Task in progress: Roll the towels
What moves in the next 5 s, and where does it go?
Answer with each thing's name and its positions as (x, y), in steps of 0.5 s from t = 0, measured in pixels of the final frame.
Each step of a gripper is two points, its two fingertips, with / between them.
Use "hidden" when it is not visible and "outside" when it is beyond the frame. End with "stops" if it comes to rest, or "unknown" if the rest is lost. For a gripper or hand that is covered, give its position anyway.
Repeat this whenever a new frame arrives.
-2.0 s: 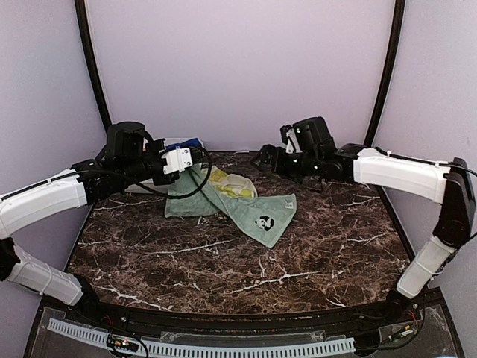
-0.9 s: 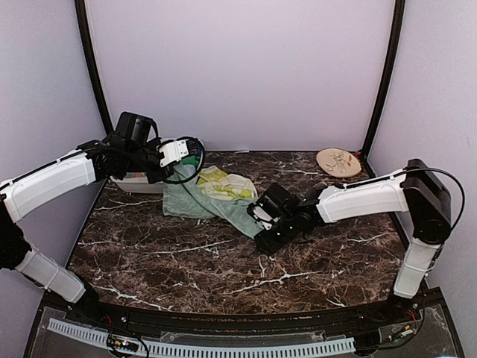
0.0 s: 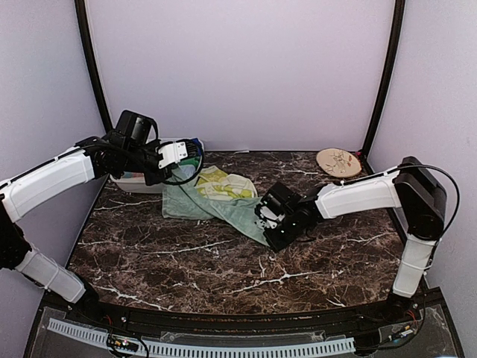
green panda towel: (227, 208) (222, 195) (223, 191) (198, 237) (183, 261) (182, 260) (186, 253) (191, 246) (192, 242) (194, 235) (199, 216)
robot's left gripper: (175, 165)/(175, 166) (169, 139)/(169, 140) (132, 135)/(132, 136) (142, 212)/(142, 213) (128, 208)/(140, 222) (134, 213)/(142, 228) (134, 215)/(141, 229) (136, 205)/(144, 219) (143, 209)/(149, 217) (143, 204)/(144, 204) (117, 184)/(117, 185)
robot's right gripper: (272, 244)/(272, 243) (289, 208)/(289, 208) (332, 174)/(332, 174) (320, 195)/(320, 195) (270, 235)/(279, 231) (265, 256)/(274, 251) (271, 249)/(271, 249) (273, 225)/(274, 225) (270, 215)/(270, 215) (276, 207)/(276, 207) (301, 196)/(301, 196)

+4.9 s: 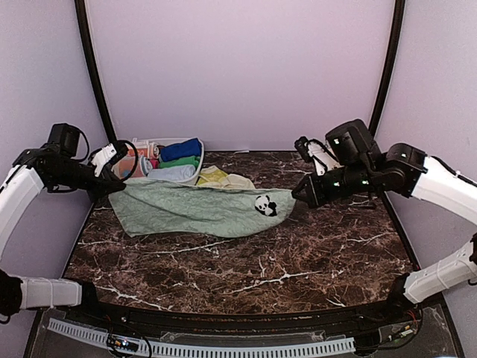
green panda towel: (198, 210) (201, 244) (212, 246) (212, 245) (212, 245) (212, 245) (212, 245) (212, 242) (213, 238) (214, 237) (215, 242)
robot's left gripper: (124, 186)/(124, 186) (114, 204)/(114, 205) (135, 208)/(142, 218) (138, 207)/(145, 223) (150, 192)/(157, 200) (153, 204)/(158, 211) (155, 208)/(156, 209) (156, 209)/(157, 210) (153, 199)/(153, 200) (148, 194)/(148, 194) (145, 204)/(145, 205)
robot's right gripper: (294, 194)/(294, 194) (313, 209)/(313, 209) (291, 214)/(291, 214) (284, 202)/(294, 199) (288, 208)/(298, 205) (289, 210)/(301, 208) (284, 216)/(294, 214) (285, 217)/(286, 217) (290, 201)/(290, 201) (294, 200)/(294, 200) (298, 221)/(298, 221)

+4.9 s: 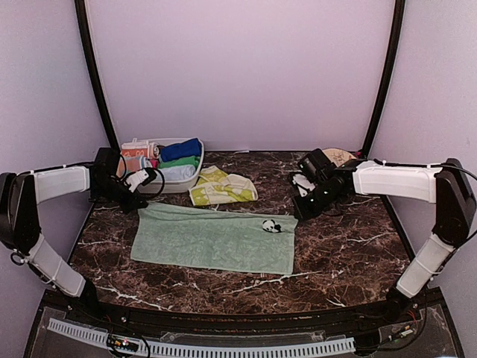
green panda towel: (215, 240) (214, 248) (214, 252) stops
robot's left gripper: (146, 204)/(146, 205) (140, 218)/(141, 218) (137, 228)/(139, 232) (129, 229)/(134, 239) (139, 223)/(142, 230) (139, 239)/(141, 245) (137, 227)/(142, 238) (135, 235)/(138, 244) stops
robot's right gripper: (297, 215)/(297, 215) (298, 230)/(298, 230) (297, 251)/(297, 251) (293, 273)/(300, 268) (288, 249)/(291, 248) (287, 271)/(291, 270) (288, 245)/(303, 243) (289, 250)/(301, 247) (270, 228)/(275, 228) (281, 246)/(281, 246) (281, 238)/(291, 239)

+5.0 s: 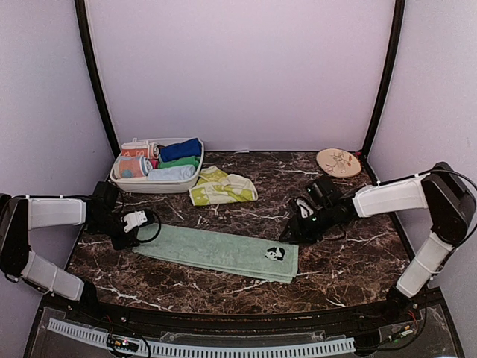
green panda towel: (215, 254) (215, 254) (215, 254) (218, 251) (240, 244) (230, 243) (215, 243) stops
robot's left gripper: (134, 235)/(138, 245) (134, 235)/(137, 244) (134, 235)/(137, 244) (136, 240)/(140, 249) (149, 237)/(151, 249) (140, 238)/(143, 246) (139, 237)/(143, 245) (139, 237)/(143, 246) (140, 232)/(144, 241) (178, 212)/(180, 225) (194, 222)/(192, 236)
robot's right gripper: (280, 239)/(290, 241) (294, 244)/(304, 243) (289, 248)/(294, 248) (296, 242)/(296, 242) (320, 220)/(321, 220) (253, 216)/(253, 216) (203, 224)/(203, 224) (187, 226)/(194, 228) (182, 210)/(192, 215) (231, 236)/(235, 237) (231, 236)/(232, 236)

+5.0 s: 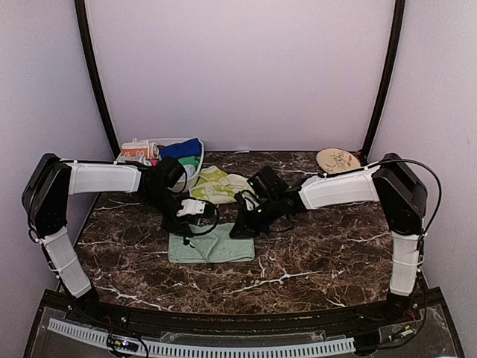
robot's left gripper: (194, 223)/(192, 236) (190, 231)/(190, 232) (177, 223)/(177, 224) (169, 219)/(171, 228) (158, 210)/(161, 217) (151, 208)/(154, 215) (150, 213)/(153, 219) (155, 212)/(158, 217) (178, 237)/(179, 241) (179, 221)/(182, 228) (174, 182)/(180, 197)
robot's right gripper: (231, 236)/(232, 236) (235, 234)/(235, 234) (239, 240)/(239, 241) (241, 241)/(241, 241) (213, 232)/(213, 232) (211, 241)/(211, 241) (195, 246)/(195, 246) (195, 244)/(196, 244) (237, 233)/(237, 233) (241, 259)/(241, 259) (209, 221)/(210, 221)

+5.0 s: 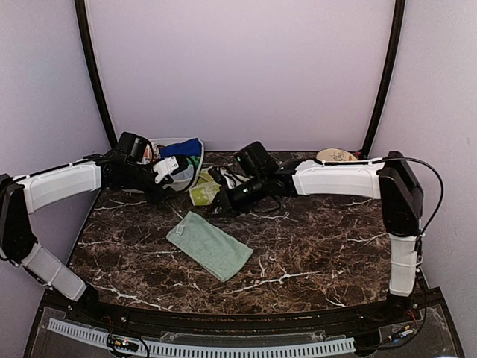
green panda towel: (209, 247) (209, 247) (217, 249) (219, 248) (221, 247) (223, 243) stops
robot's left gripper: (173, 183)/(179, 198) (178, 228)/(180, 239) (197, 218)/(199, 228) (202, 178)/(209, 203) (205, 224)/(202, 246) (209, 258)/(203, 276) (195, 232)/(194, 254) (183, 203)/(191, 228) (182, 225)/(184, 249) (180, 235)/(178, 260) (182, 237)/(176, 264)
robot's right gripper: (207, 217)/(207, 217) (208, 234)/(208, 234) (227, 249)/(227, 249) (220, 214)/(221, 214) (228, 218)/(229, 218) (236, 206)/(241, 209) (279, 162)/(301, 171) (249, 255)/(262, 228) (235, 288)/(236, 271) (225, 274)/(226, 266) (225, 274)/(225, 273)

